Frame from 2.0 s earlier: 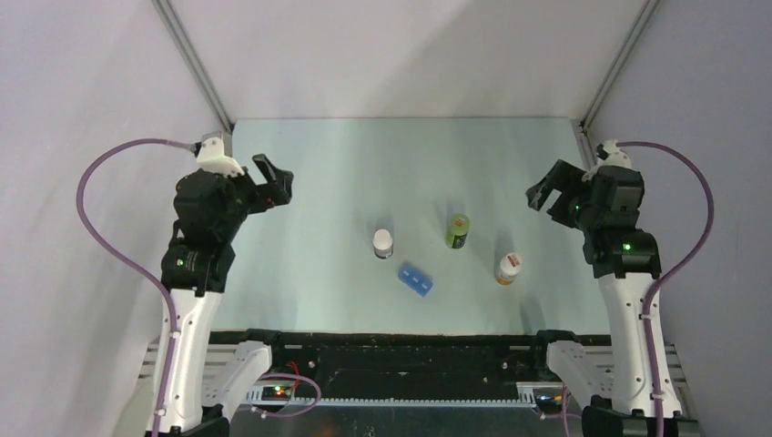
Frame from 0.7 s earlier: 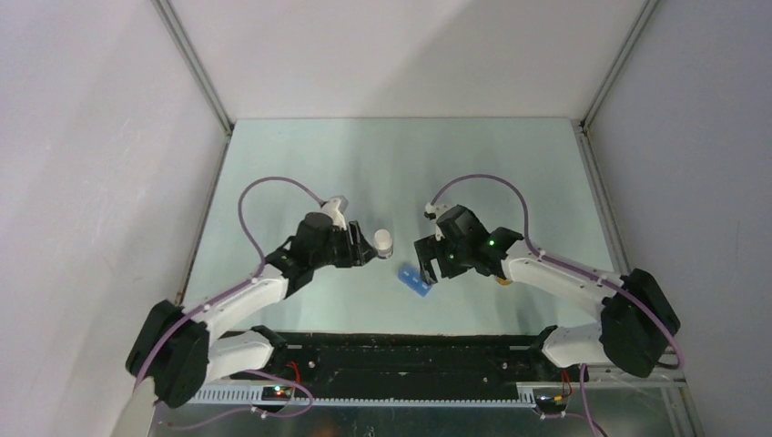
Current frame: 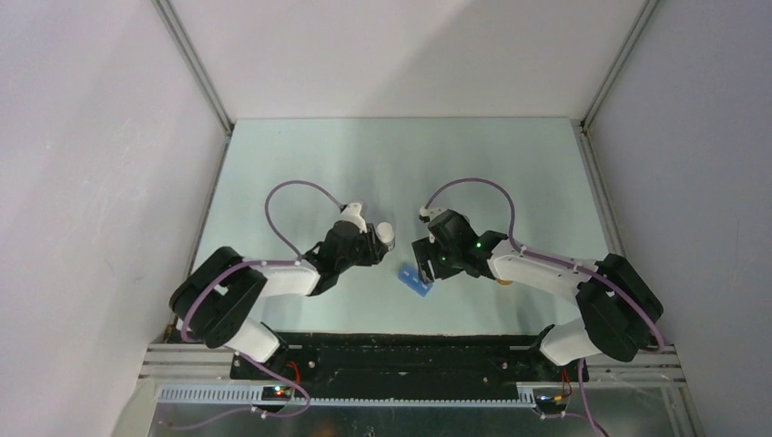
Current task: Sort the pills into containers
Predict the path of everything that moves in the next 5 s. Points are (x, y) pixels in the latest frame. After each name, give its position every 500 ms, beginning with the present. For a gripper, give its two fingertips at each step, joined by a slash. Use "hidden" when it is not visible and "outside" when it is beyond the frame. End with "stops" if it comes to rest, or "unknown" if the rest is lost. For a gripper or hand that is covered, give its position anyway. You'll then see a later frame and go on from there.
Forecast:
white-capped dark pill bottle: (385, 237) (398, 214) (397, 212) (397, 212) (397, 212) hidden (397, 212) stops
blue pill organizer: (415, 280) (414, 280) hidden (403, 280) (403, 279) (404, 275) (405, 254) (403, 229) (404, 227) stops
robot's left gripper: (380, 247)/(386, 247) (392, 225)/(397, 224) (369, 235)/(378, 234) (343, 236)/(355, 233) (321, 237)/(339, 228) (321, 249)/(339, 240) (350, 245)/(368, 240) (373, 231)/(391, 238) (385, 228)/(402, 233) (397, 232)/(402, 233) (393, 232)/(398, 233)
robot's right gripper: (420, 277)/(441, 269) (416, 290)/(435, 279) (416, 299)/(432, 285) (399, 290)/(418, 282) (390, 270)/(414, 264) (398, 267)/(411, 264) (400, 246)/(413, 248) (402, 214)/(411, 223) (404, 213)/(412, 223) (404, 217)/(411, 227) (407, 223)/(429, 236)

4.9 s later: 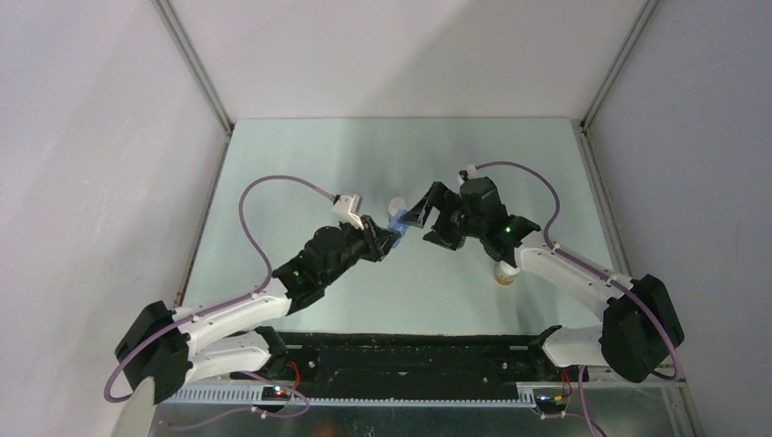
blue pill organizer: (397, 226) (406, 221) (409, 236) (411, 246) (410, 219) (408, 194) (407, 188) (394, 185) (382, 200) stops
robot's left gripper: (393, 231)/(398, 232) (400, 224)/(403, 226) (406, 242)/(407, 245) (407, 245)/(408, 248) (403, 213)/(414, 225) (399, 186)/(403, 186) (405, 183)/(406, 182) (390, 181)/(393, 180) (378, 197)/(382, 196) (379, 204)/(384, 204) (381, 204)/(385, 204)
robot's right gripper: (402, 219)/(424, 235) (423, 223)/(437, 224) (421, 235)/(423, 230) (419, 245)/(420, 242) (418, 219)/(419, 219) (420, 192)/(419, 194) (414, 191)/(414, 193) (428, 201)/(444, 202) (386, 239)/(409, 211) (384, 236)/(404, 213) (384, 226)/(395, 215)

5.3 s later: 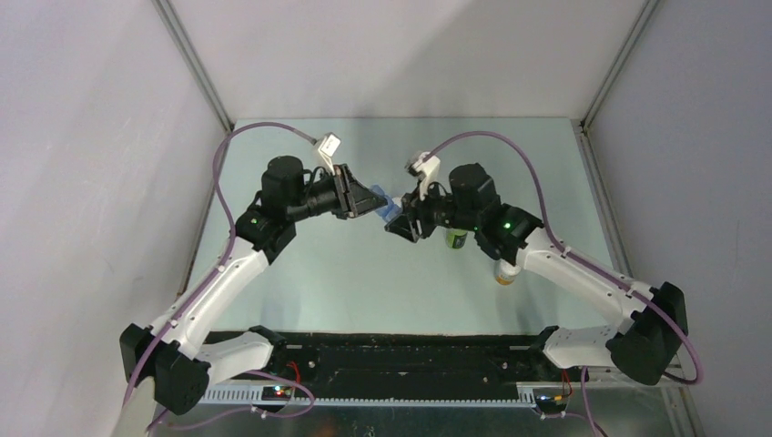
blue pill organizer: (385, 204) (384, 206) (383, 208) (382, 211) (381, 215) (384, 236) (386, 258) (388, 280) stops
robot's left gripper: (381, 201)/(385, 201) (380, 203)/(384, 203) (380, 203)/(384, 203) (379, 208)/(383, 208) (377, 209)/(381, 210) (329, 205)/(357, 205) (313, 202)/(345, 199) (314, 206)/(345, 203) (329, 207)/(357, 209) stops
robot's right gripper: (388, 223)/(397, 213) (403, 204)/(417, 196) (403, 200)/(411, 198) (397, 205)/(400, 203) (400, 211)/(400, 211) (403, 226)/(403, 226) (399, 275)/(399, 275) (398, 274)/(410, 270) (428, 229)/(451, 227) (494, 238)/(525, 250) (499, 259)/(526, 270)

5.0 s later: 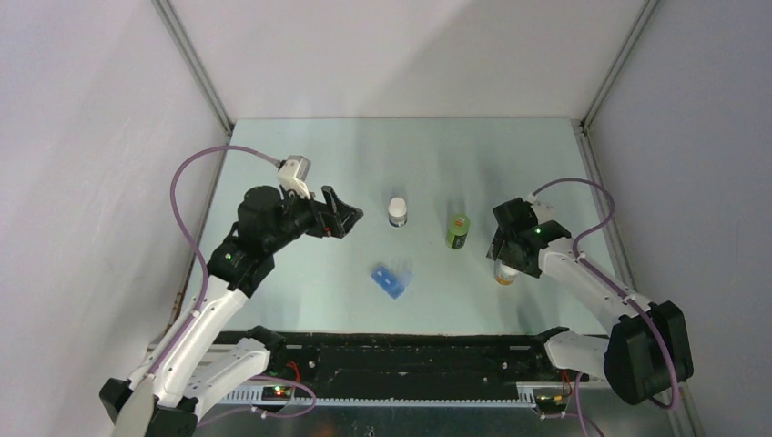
clear bottle of yellow pills: (508, 269) (500, 267) (477, 256) (439, 247) (432, 244) (433, 243) (428, 235) (428, 230) (428, 225) (426, 222) (421, 228)
robot's left gripper: (332, 207)/(360, 211) (344, 209)/(368, 214) (382, 205)/(401, 217) (412, 222)/(427, 244) (421, 241)/(429, 263) (425, 247)/(430, 262) (425, 245)/(428, 257) (429, 239)/(430, 250) (428, 236)/(429, 249) (422, 233)/(424, 248) (416, 234)/(417, 251)
robot's right gripper: (498, 257)/(526, 269) (497, 263)/(515, 271) (471, 246)/(488, 254) (432, 235)/(446, 241) (424, 235)/(437, 241) (422, 237)/(436, 244) (427, 222)/(445, 225) (432, 209)/(439, 205) (429, 201)/(432, 199) (428, 195)/(430, 199) (427, 193)/(431, 201)

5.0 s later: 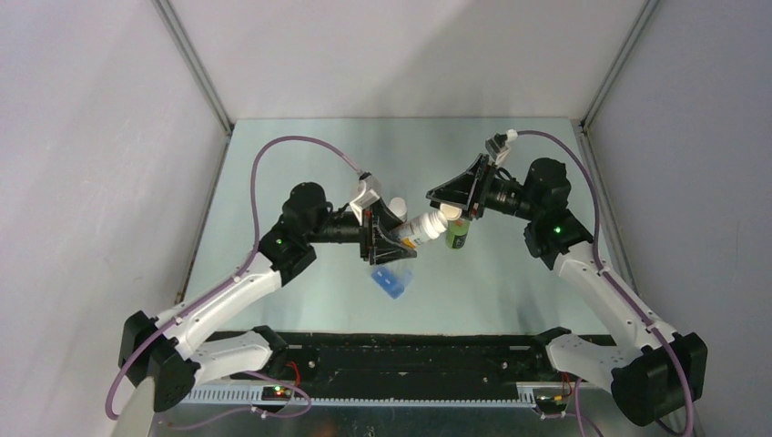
clear bottle of yellow pills: (421, 228) (421, 221) (417, 221) (409, 224) (406, 226) (403, 228) (404, 230) (403, 230) (394, 223) (376, 211) (365, 210)
robot's left gripper: (416, 235)/(417, 252) (415, 225)/(418, 242) (415, 224)/(419, 240) (409, 216)/(421, 243) (411, 222)/(419, 245) (416, 239)/(418, 253) (410, 239)/(415, 253) (406, 238)/(411, 253) (403, 233)/(408, 249) (374, 219)/(388, 228) (360, 222)/(375, 227)
robot's right gripper: (427, 193)/(431, 201) (430, 195)/(436, 204) (421, 211)/(426, 209) (409, 224)/(415, 220) (410, 228)/(416, 221) (408, 231)/(413, 223) (418, 214)/(429, 207) (425, 201)/(430, 201) (425, 202)/(430, 204) (414, 253)/(432, 253) (405, 274)/(415, 273)

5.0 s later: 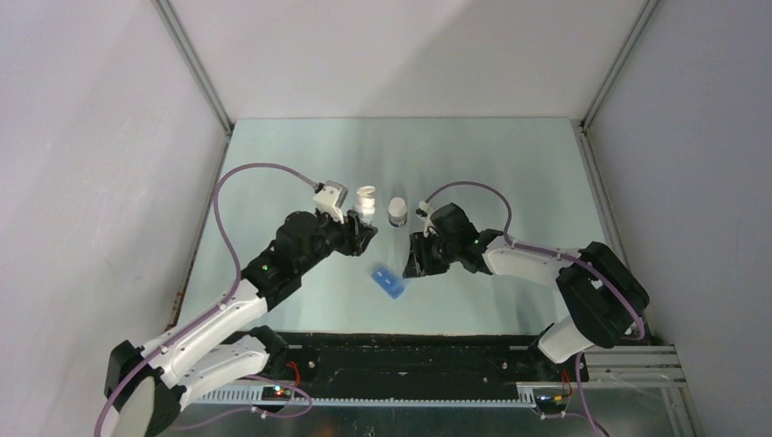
blue pill organizer: (388, 281) (388, 280) (408, 272) (414, 273) (419, 274) hidden hidden hidden hidden hidden hidden
clear bottle of yellow pills: (364, 210) (368, 212) (383, 233) hidden hidden hidden hidden hidden hidden hidden hidden
robot's left gripper: (360, 222)/(375, 227) (362, 224)/(377, 230) (373, 247)/(387, 255) (383, 265)/(396, 277) (389, 273)/(400, 286) (389, 279)/(399, 293) (385, 281)/(395, 296) stops
robot's right gripper: (404, 274)/(415, 273) (404, 274)/(404, 274) (423, 268)/(423, 268) (427, 262)/(443, 263) (447, 246)/(461, 250) (455, 243)/(469, 248) (461, 250)/(473, 257) (460, 247)/(472, 255) (463, 248)/(474, 256) (467, 250)/(477, 258) (468, 252)/(478, 260)

